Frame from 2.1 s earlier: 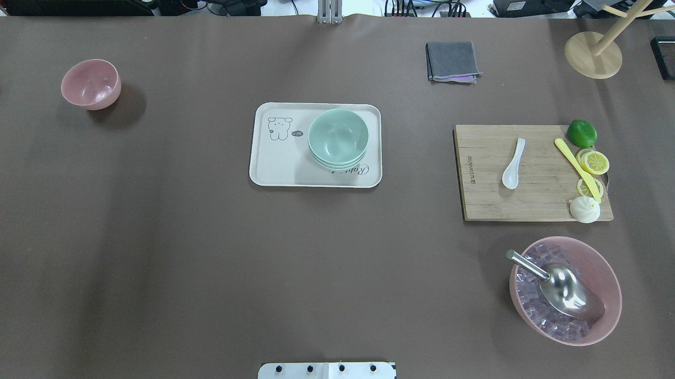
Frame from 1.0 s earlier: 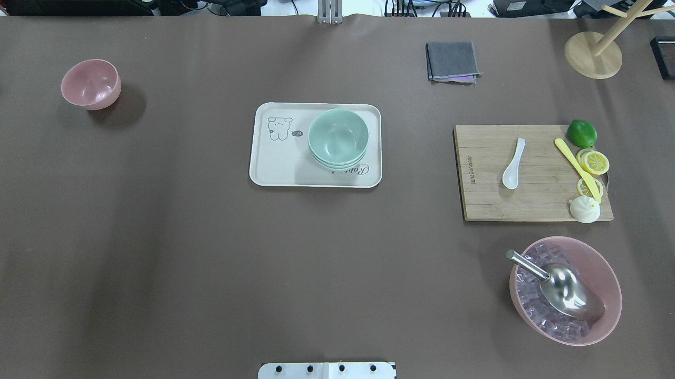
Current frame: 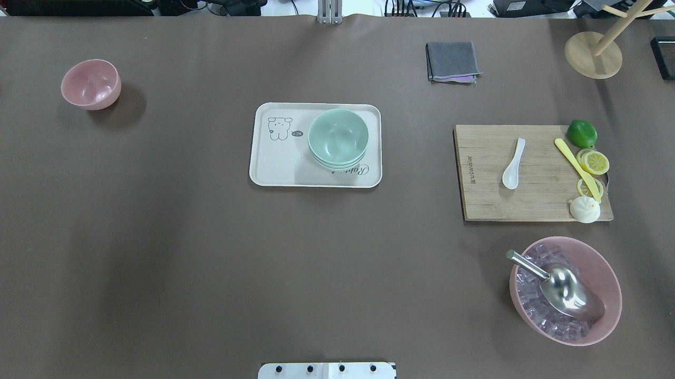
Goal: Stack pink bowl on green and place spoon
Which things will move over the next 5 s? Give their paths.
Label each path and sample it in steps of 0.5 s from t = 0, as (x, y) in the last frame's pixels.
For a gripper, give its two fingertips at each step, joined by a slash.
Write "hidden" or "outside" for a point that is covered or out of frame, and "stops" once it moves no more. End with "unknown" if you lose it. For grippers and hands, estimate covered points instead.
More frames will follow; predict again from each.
small pink bowl: (91, 84) (91, 84) (91, 84) (91, 84) (91, 84) (91, 84) (91, 84) (95, 85) (112, 80) (177, 81) (269, 101)
robot's left gripper: outside outside outside outside/(26, 79) (26, 67)/(62, 76) (40, 73)/(74, 80) (53, 81)/(77, 86) (64, 86)/(67, 87) (82, 73)/(84, 73) (148, 78)/(150, 78) (240, 106)/(242, 105)
robot's right gripper: outside outside outside (661, 101)/outside (634, 100)/(672, 91) (633, 99)/(671, 91) (632, 98)/(670, 89) (628, 95)/(666, 86) stops

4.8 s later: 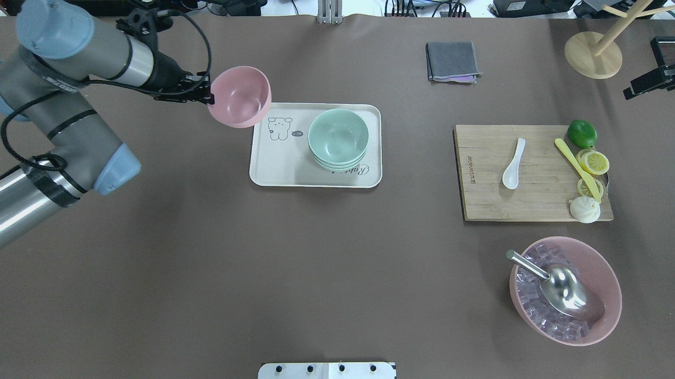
small pink bowl: (239, 97) (311, 110) (345, 122) (341, 129) stops
robot's left gripper: (212, 100)/(214, 100) (287, 115)/(289, 115) (315, 129)/(317, 128) (310, 133)/(312, 133) (307, 135)/(309, 134) (307, 136)/(309, 135) (306, 137)/(309, 136) (257, 122)/(292, 118) (102, 85)/(142, 91) outside outside
robot's right gripper: (627, 95)/(665, 86) (627, 95)/(665, 86) (626, 94)/(664, 86) (627, 94)/(665, 86) (627, 94)/(665, 86) (627, 94)/(665, 86) (627, 94)/(665, 86) (614, 94)/(653, 90) (573, 100)/(613, 101) (548, 112)/(588, 116) (527, 128)/(566, 133)

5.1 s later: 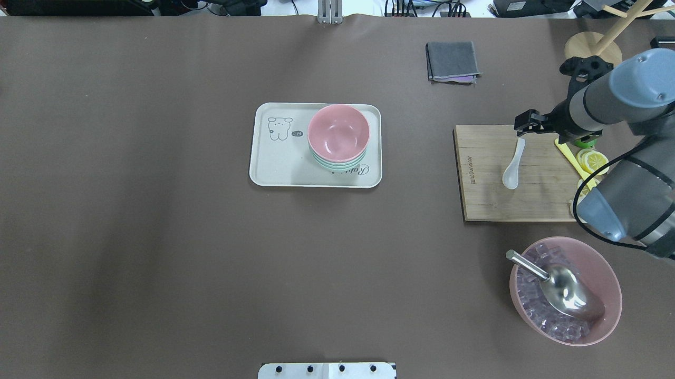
white ceramic spoon: (513, 166) (513, 166) (513, 169) (513, 169) (491, 151) (430, 132) (367, 134) (341, 145) (340, 148) (342, 141) (344, 137)
robot's right gripper: (519, 133)/(557, 140) (501, 148)/(535, 159) (510, 153)/(529, 159) (512, 152)/(519, 154) (489, 132)/(495, 134) (433, 111)/(439, 113) (371, 111)/(378, 113) (348, 124)/(354, 127) (348, 127)/(355, 129) (339, 119)/(368, 128) (361, 99)/(400, 108)

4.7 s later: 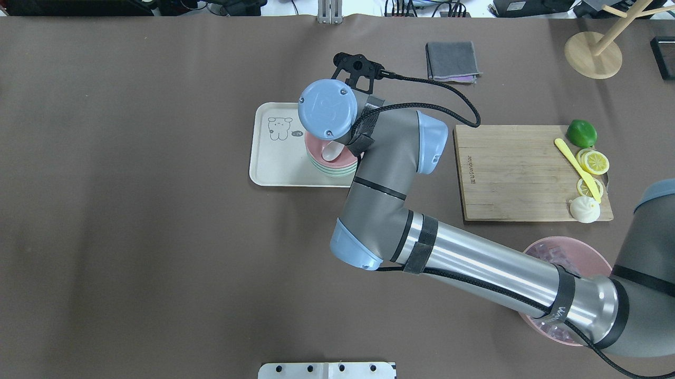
robot's right gripper: (337, 113)/(374, 125) (390, 89)/(430, 96) (487, 71)/(531, 68) (627, 82)/(672, 72) outside outside outside outside stops

